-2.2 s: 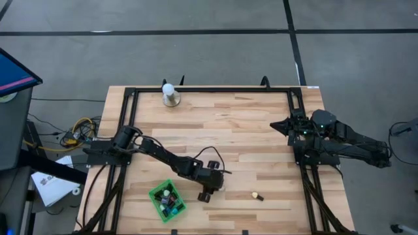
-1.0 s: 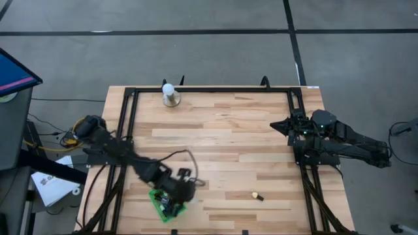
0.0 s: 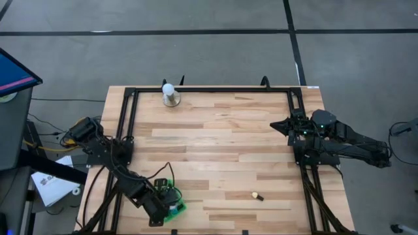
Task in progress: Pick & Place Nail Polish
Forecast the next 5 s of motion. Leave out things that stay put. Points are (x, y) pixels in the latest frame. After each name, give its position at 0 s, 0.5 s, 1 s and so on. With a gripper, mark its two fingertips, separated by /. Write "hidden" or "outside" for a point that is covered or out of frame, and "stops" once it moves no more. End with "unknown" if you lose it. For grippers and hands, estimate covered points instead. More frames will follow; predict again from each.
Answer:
robot's left gripper: (169, 206)/(168, 208) (170, 205)/(170, 207) (169, 204)/(168, 207) (168, 204)/(167, 209) (169, 202)/(168, 210) (171, 173)/(171, 179) (152, 150)/(152, 152) (153, 147)/(153, 148) (159, 155)/(159, 155) (158, 152)/(158, 152) (158, 147)/(158, 147)
robot's right gripper: (270, 124)/(270, 124) (270, 124)/(270, 124) (270, 124)/(270, 124) (270, 124)/(270, 124) (270, 126)/(270, 121) (260, 153)/(262, 147) (268, 188)/(270, 180) (263, 203)/(264, 194) (258, 202)/(259, 193) (259, 197)/(259, 195) (254, 197)/(254, 195)

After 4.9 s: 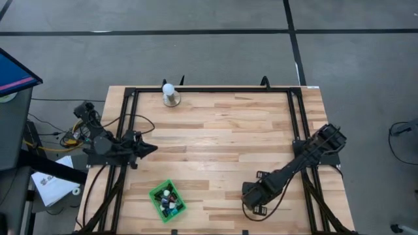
robot's left gripper: (157, 147)/(157, 147) (159, 148)/(159, 148) (159, 156)/(159, 156) (154, 160)/(154, 160) (154, 161)/(154, 161) (154, 161)/(154, 161) (151, 165)/(151, 165) (151, 166)/(151, 167) (158, 157)/(158, 157) (163, 148)/(162, 149) (164, 147)/(164, 147)
robot's right gripper: (256, 197)/(256, 195) (245, 195)/(245, 193) (210, 188)/(210, 186) (180, 205)/(180, 202) (176, 206)/(176, 204) (175, 207)/(174, 203) (176, 210)/(173, 201) (197, 168)/(194, 162) (227, 147)/(227, 147) (243, 150)/(243, 150) (253, 147)/(253, 147)

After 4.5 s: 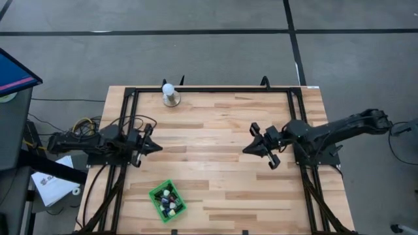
robot's right gripper: (243, 150)/(243, 150) (253, 147)/(253, 147) (261, 133)/(261, 133) (273, 131)/(273, 131) (265, 148)/(265, 148) stops

